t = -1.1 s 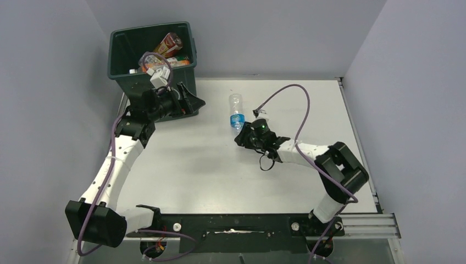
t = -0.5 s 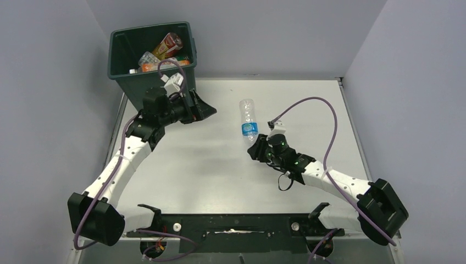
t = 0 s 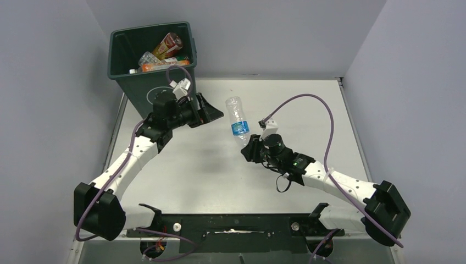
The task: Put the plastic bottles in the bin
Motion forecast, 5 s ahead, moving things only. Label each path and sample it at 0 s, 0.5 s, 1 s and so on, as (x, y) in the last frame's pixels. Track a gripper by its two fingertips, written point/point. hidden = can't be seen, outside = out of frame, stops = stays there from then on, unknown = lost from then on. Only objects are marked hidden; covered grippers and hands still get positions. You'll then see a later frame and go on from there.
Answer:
clear bottle with blue label: (238, 123) (217, 121) (213, 116) (189, 86) (152, 43) (132, 26) (131, 37) (140, 57) (148, 58) stops
robot's left gripper: (211, 118)/(223, 114) (214, 119)/(228, 116) (217, 118)/(225, 116) (188, 79)/(197, 76) (145, 35)/(154, 31) (126, 19)/(135, 15) (116, 21)/(127, 17) (121, 42)/(139, 34) (111, 36)/(131, 29) (142, 73)/(161, 68) (162, 101)/(181, 97)
robot's right gripper: (243, 151)/(249, 150) (225, 149)/(231, 147) (222, 151)/(232, 147) (221, 150)/(242, 143) (229, 154)/(250, 148) (234, 157)/(256, 153) (239, 159)/(260, 155) (245, 158)/(266, 155) (252, 156)/(274, 153) (275, 141)/(298, 144) (311, 136)/(331, 147)

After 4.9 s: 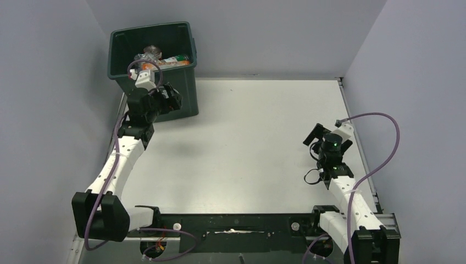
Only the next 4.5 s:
robot's left gripper: (162, 99)/(181, 96) (157, 124)/(176, 120) (151, 128)/(170, 126) (147, 123)/(166, 121) (146, 131)/(165, 128) (146, 139)/(164, 136) (147, 137)/(166, 134) stops
robot's right gripper: (311, 136)/(330, 146) (319, 141)/(339, 151) (322, 135)/(343, 144) (314, 135)/(335, 140) stops

